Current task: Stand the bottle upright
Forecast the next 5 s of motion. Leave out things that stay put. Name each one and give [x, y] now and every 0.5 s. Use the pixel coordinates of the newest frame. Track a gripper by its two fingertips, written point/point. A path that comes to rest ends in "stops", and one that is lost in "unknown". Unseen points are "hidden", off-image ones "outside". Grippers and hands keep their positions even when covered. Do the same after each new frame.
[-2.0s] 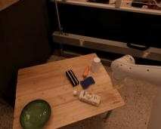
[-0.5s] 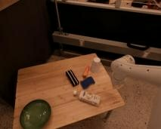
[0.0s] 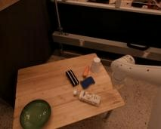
robot's right gripper: [113, 86]/[115, 86] [102, 79]/[104, 79] [88, 80]/[90, 78] [86, 81]/[86, 80] [78, 85]/[81, 79] [74, 95]/[80, 78] [73, 96]/[78, 80] [72, 96]/[77, 80] [71, 97]/[77, 81] [71, 97]/[77, 82] [72, 97]/[78, 82]

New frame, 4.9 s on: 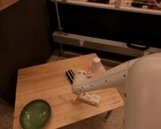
white labeled plastic bottle: [88, 98] [88, 98] [88, 98] [88, 98] [88, 98] [89, 97] [90, 96] [90, 95] [90, 94] [92, 91] [95, 89]
robot's right gripper: [72, 97]/[78, 82] [73, 96]/[79, 82] [73, 96]/[79, 81] [73, 96]/[79, 81] [73, 96]/[80, 82] [75, 93]/[79, 85] [76, 90]/[77, 89] [75, 92]/[77, 88] [73, 96]/[78, 83] [73, 97]/[79, 82] [74, 96]/[80, 81]

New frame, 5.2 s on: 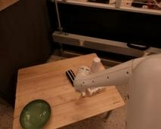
robot's right gripper: [75, 96]/[80, 81] [81, 97]/[84, 81] [85, 97]/[84, 81] [84, 97]/[82, 81] [83, 98]/[77, 83] [84, 100]/[76, 85] [84, 101]/[76, 87] [85, 102]/[79, 87] [85, 100]/[81, 90] [84, 100]/[80, 89] [84, 99]/[81, 90]

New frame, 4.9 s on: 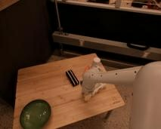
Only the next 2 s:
white labeled plastic bottle: [95, 89] [96, 89] [97, 88] [95, 86] [91, 84]
robot's right gripper: [85, 99]/[81, 90] [84, 98]/[82, 91] [84, 96]/[81, 89] [80, 90]/[79, 83] [77, 85]/[76, 78]

